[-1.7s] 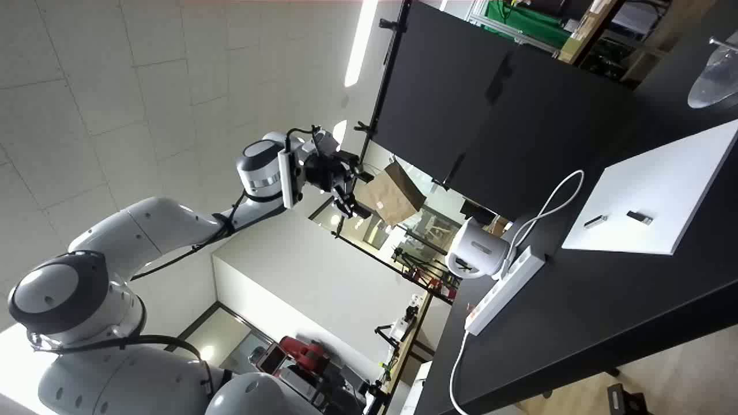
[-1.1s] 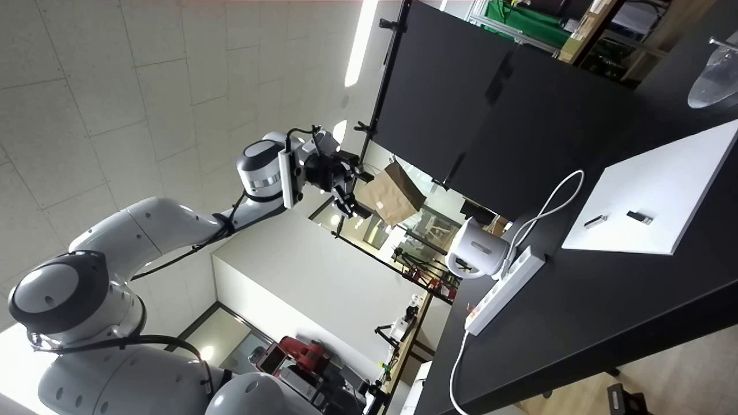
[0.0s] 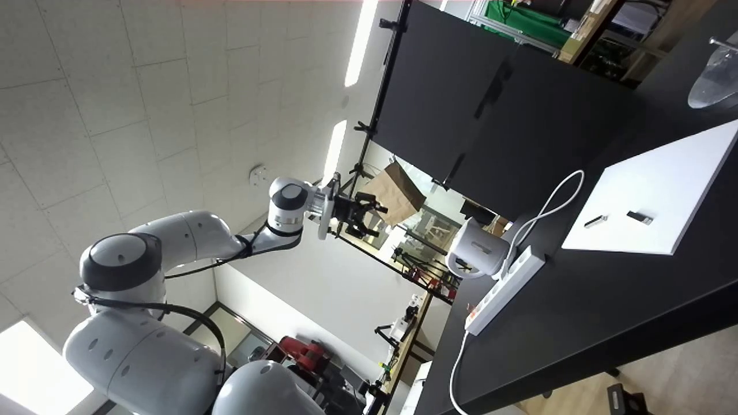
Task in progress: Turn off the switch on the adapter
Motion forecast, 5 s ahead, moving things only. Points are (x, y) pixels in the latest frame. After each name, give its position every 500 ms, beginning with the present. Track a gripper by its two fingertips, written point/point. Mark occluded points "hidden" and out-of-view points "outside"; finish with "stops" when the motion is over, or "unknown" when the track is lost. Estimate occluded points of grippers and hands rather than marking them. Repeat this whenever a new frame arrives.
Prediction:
gripper: (387, 213)/(379, 236) (391, 225)/(382, 247) (391, 225)/(382, 246) (405, 250)/(397, 267) (422, 283)/(419, 288) (431, 300)/(431, 300) (441, 310)/(441, 310) (441, 310)/(441, 311) (449, 311)/(449, 311) (464, 315)/(463, 315) (468, 317)/(468, 318)

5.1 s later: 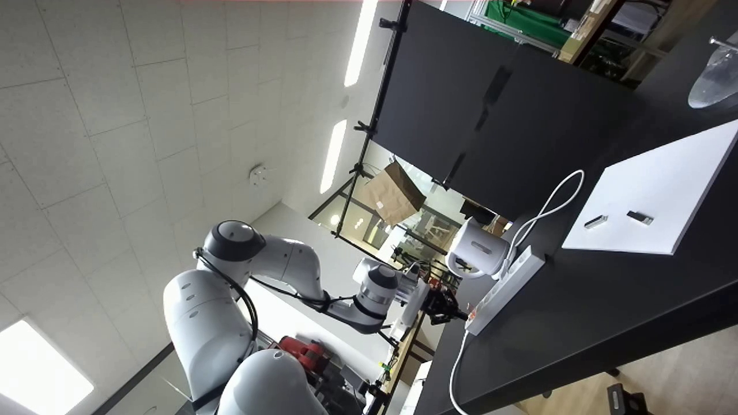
gripper: (468, 317)/(468, 317) (470, 314)/(470, 314) (474, 313)/(474, 313) (473, 312)/(473, 312) (474, 314)/(473, 314) (474, 314)/(473, 314) (474, 314)/(474, 314) (475, 312)/(475, 312) (479, 305)/(479, 305) stops

